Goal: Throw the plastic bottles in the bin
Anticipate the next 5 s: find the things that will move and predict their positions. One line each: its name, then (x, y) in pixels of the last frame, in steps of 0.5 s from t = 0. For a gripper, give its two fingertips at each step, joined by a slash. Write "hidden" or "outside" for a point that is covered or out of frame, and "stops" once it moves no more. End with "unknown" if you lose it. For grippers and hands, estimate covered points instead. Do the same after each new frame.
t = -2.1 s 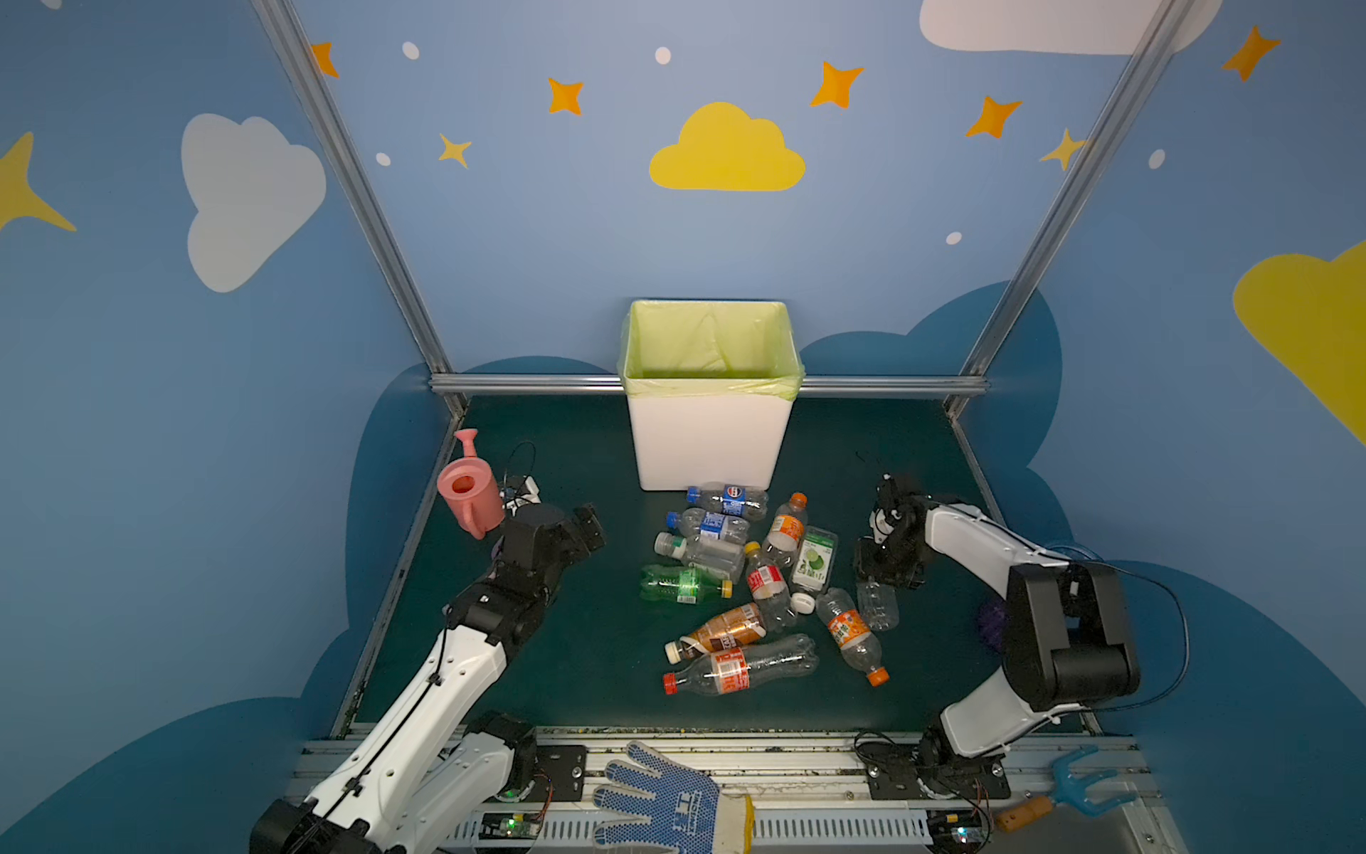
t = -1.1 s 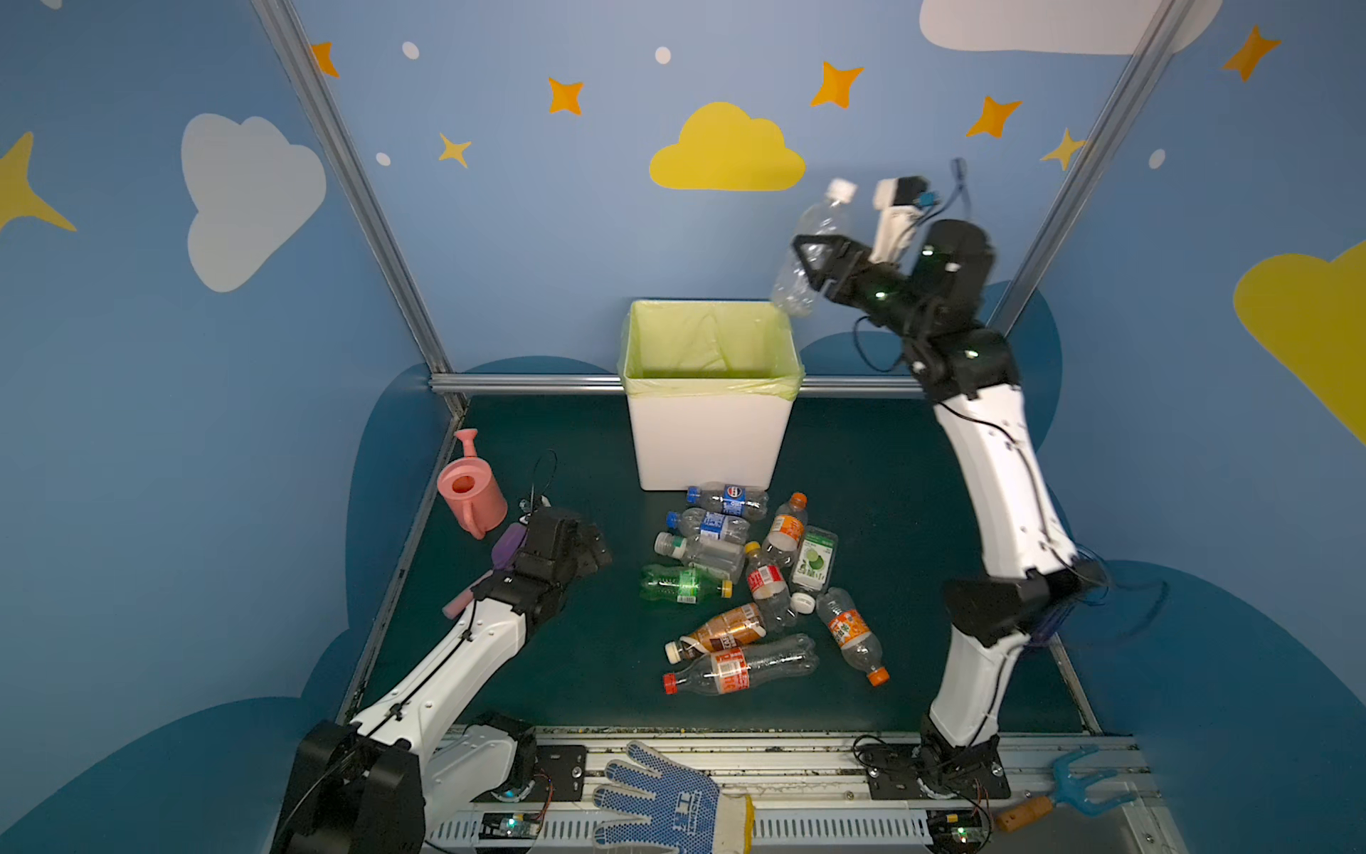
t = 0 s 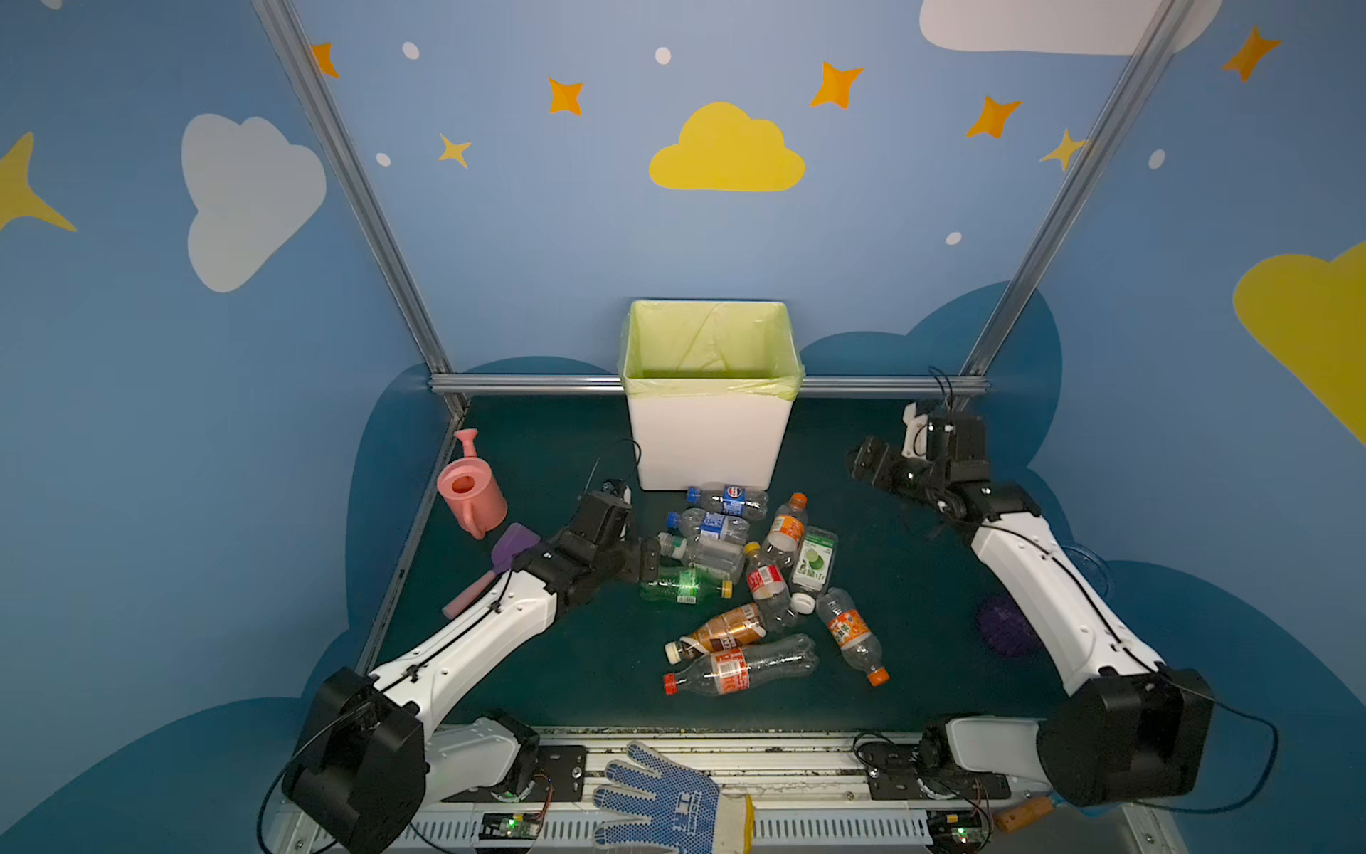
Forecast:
green bottle with yellow cap: (683, 585) (683, 585) (683, 585) (685, 596) (652, 614) (643, 610) (648, 605) (632, 439) hidden hidden hidden
left gripper: (653, 544)/(651, 579) (711, 568)/(687, 611) (702, 576)/(696, 615) (687, 579)/(689, 615) (659, 597)/(665, 631) (653, 593)/(663, 627) (653, 588)/(664, 620) (626, 440)/(647, 455) (674, 360)/(681, 389) (744, 306)/(729, 358) (729, 353)/(714, 407)
right gripper: (867, 440)/(852, 474) (907, 497)/(888, 527) (911, 504)/(892, 529) (913, 506)/(894, 532) (913, 506)/(894, 532) (913, 506)/(894, 532) (915, 508)/(896, 533) (917, 508)/(898, 534) (921, 515)/(902, 540) (925, 524)/(906, 547) (904, 543)/(885, 570)

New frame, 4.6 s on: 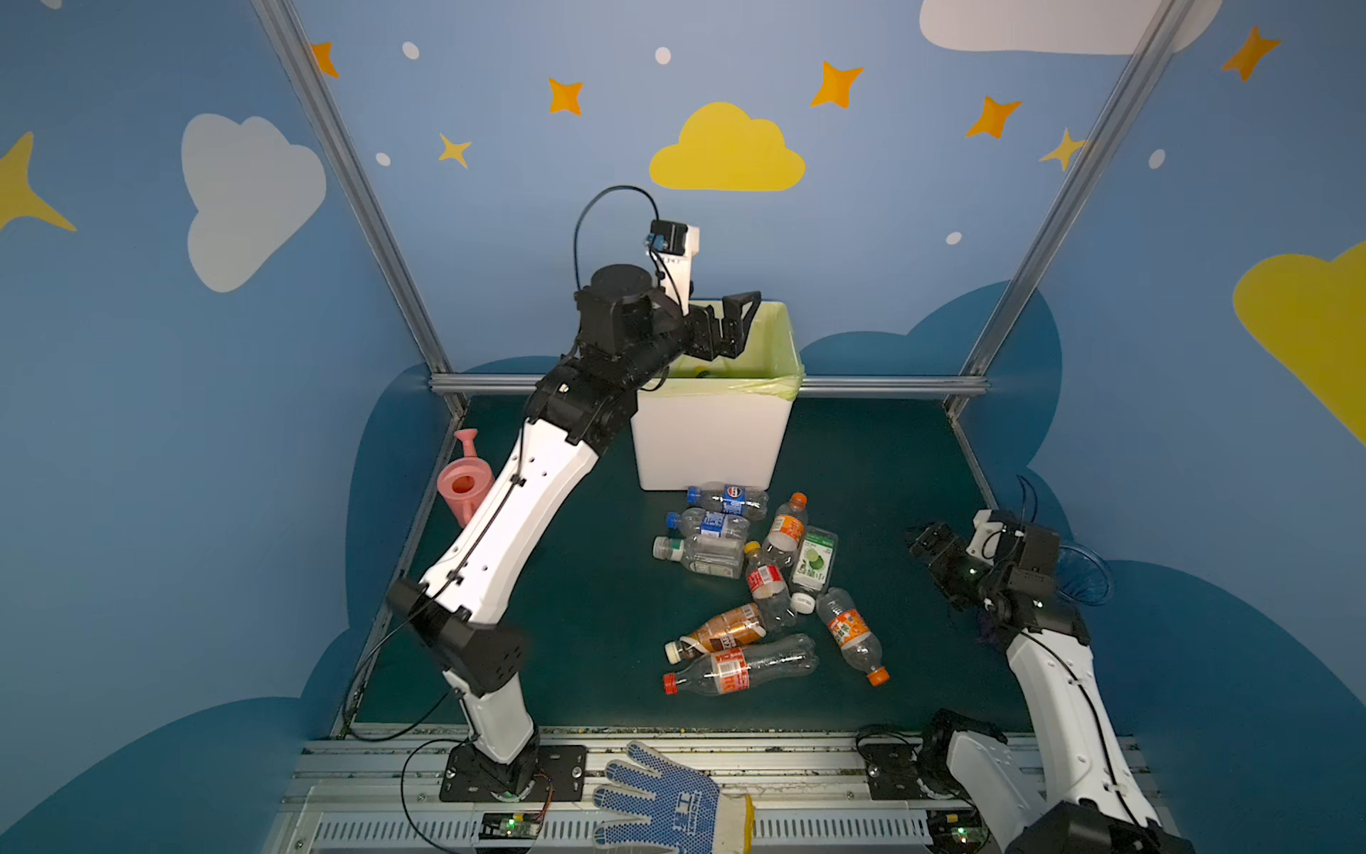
orange-label bottle with orange cap: (852, 634) (852, 634) (852, 634) (852, 634) (858, 634) (867, 634) (868, 541) (869, 448) (790, 298) hidden hidden
left gripper: (758, 295)/(738, 352) (722, 368)/(707, 421) (685, 441)/(676, 490) (664, 485)/(657, 532) (664, 485)/(657, 532) (662, 487)/(655, 534) (652, 491)/(646, 539) (642, 495)/(636, 544) (639, 510)/(632, 558) (665, 543)/(654, 584) (696, 579)/(679, 613)
right gripper: (926, 525)/(907, 549) (898, 547)/(880, 575) (870, 570)/(853, 601) (845, 591)/(828, 626) (852, 598)/(841, 634) (845, 615)/(886, 636) (848, 524)/(878, 552) (852, 433)/(871, 468) (778, 279)/(796, 317) (810, 321)/(813, 357) (858, 393)/(845, 427)

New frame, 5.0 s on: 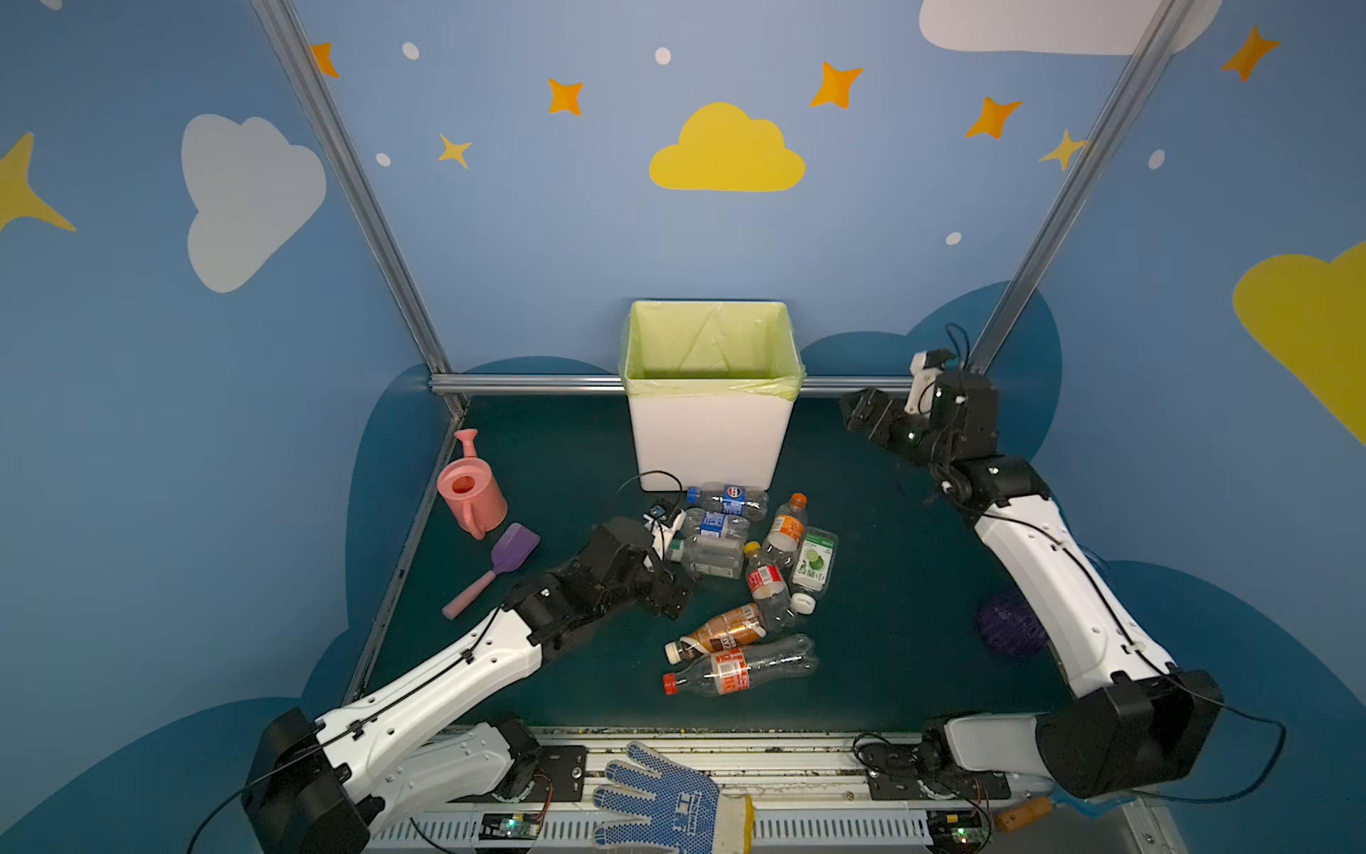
large clear bottle with red cap: (743, 666) (742, 669) (741, 671) (741, 673) (753, 655) (737, 534) (696, 373) (728, 327) (744, 367) (734, 359) (734, 359)
left gripper: (696, 579)/(679, 613) (727, 608)/(712, 649) (758, 638)/(746, 685) (777, 656)/(766, 707) (779, 642)/(770, 691) (737, 534)/(747, 571) (688, 376)/(709, 401) (732, 301)/(727, 343) (719, 296)/(704, 358) (669, 392)/(660, 452) (636, 495)/(630, 549)
right gripper: (858, 393)/(845, 427) (876, 457)/(860, 488) (894, 521)/(875, 549) (906, 559)/(885, 585) (907, 557)/(888, 582) (899, 532)/(880, 554) (888, 497)/(869, 519) (890, 492)/(871, 515) (878, 501)/(859, 524) (846, 514)/(828, 539) (820, 523)/(805, 553)

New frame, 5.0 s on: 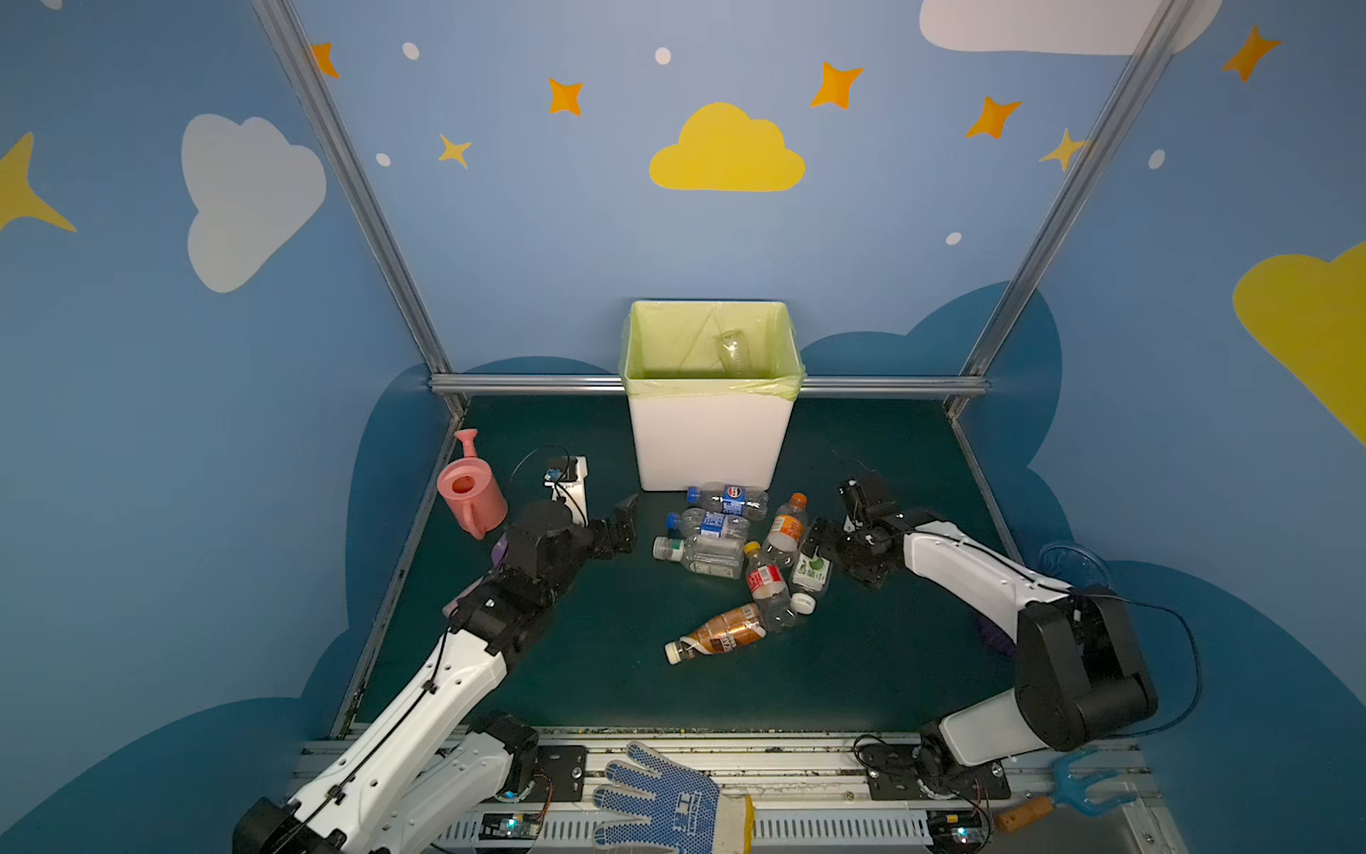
green-label bottle with white cap: (813, 568) (820, 572) (828, 576) (834, 579) (830, 564) (894, 415) (854, 304) hidden hidden hidden hidden
left gripper: (636, 495)/(630, 549) (628, 501)/(624, 553) (624, 505)/(622, 556) (625, 506)/(624, 557) (628, 510)/(626, 559) (637, 521)/(633, 566) (657, 539)/(651, 579) (698, 570)/(684, 608) (732, 604)/(712, 641) (741, 618)/(730, 657) (732, 616)/(734, 653)
right gripper: (820, 523)/(805, 553) (817, 536)/(831, 565) (819, 549)/(852, 574) (821, 556)/(857, 576) (815, 542)/(853, 558) (877, 396)/(902, 430) (854, 280)/(870, 324) (797, 278)/(814, 322) (875, 354)/(871, 395) (895, 470)/(876, 499) (896, 504)/(877, 531)

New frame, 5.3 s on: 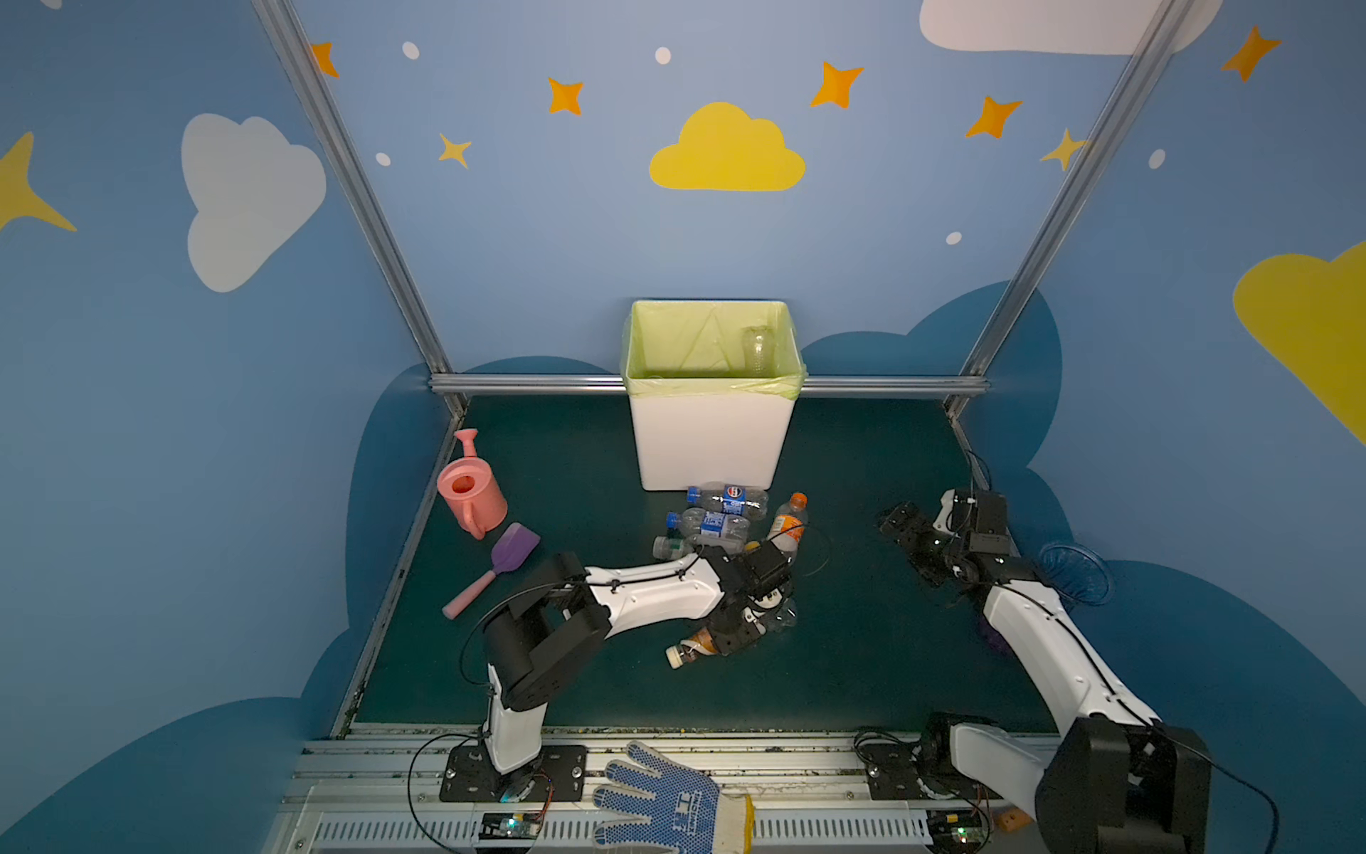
brown bottle with white cap: (721, 634) (712, 520) (672, 305) (684, 353) (706, 371) stops
red-label bottle with yellow cap: (771, 587) (771, 587) (771, 587) (771, 587) (771, 587) (771, 587) (771, 587) (770, 589) (765, 562) (754, 481) (779, 302)
left gripper: (728, 615)/(732, 651) (709, 512)/(724, 540) (667, 312)/(698, 310) (707, 301)/(698, 354) (662, 345)/(653, 414) (607, 494)/(614, 540) (588, 531)/(601, 570) (586, 538)/(600, 575) (585, 543)/(600, 577) (587, 544)/(600, 578) (599, 546)/(610, 577)
right gripper: (896, 504)/(877, 529) (894, 500)/(875, 523) (894, 495)/(875, 515) (892, 494)/(872, 516) (866, 503)/(846, 528) (789, 530)/(777, 559) (756, 546)/(755, 581) (748, 566)/(775, 587) (743, 554)/(777, 566) (737, 481)/(765, 504) (756, 310)/(775, 354)

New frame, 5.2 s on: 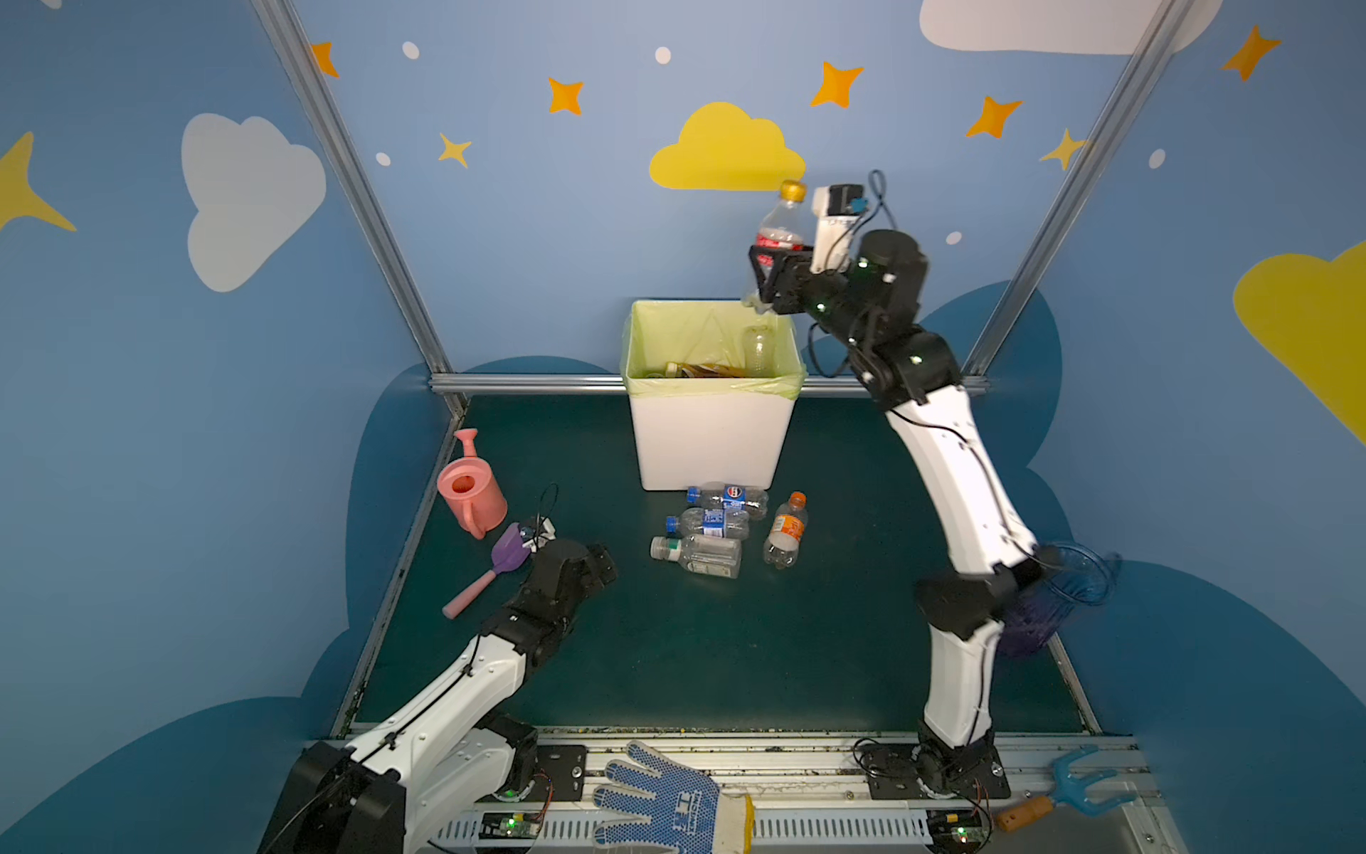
red-label bottle with yellow cap: (777, 248) (726, 331) (702, 369) stops
orange-label bottle with orange cap: (785, 529) (785, 529) (785, 529) (785, 529) (785, 529) (785, 529) (789, 531) (812, 450) hidden hidden hidden
left gripper: (606, 547)/(615, 576) (621, 542)/(626, 574) (650, 542)/(648, 573) (670, 544)/(662, 574) stops
right gripper: (751, 252)/(768, 299) (804, 262)/(818, 321) (836, 366)/(835, 414) (818, 475)/(806, 508) (791, 497)/(791, 531) (783, 500)/(801, 536) (780, 511)/(806, 534) (801, 439)/(824, 465) (814, 370)/(833, 407) (822, 314)/(837, 363) (828, 265)/(841, 325)

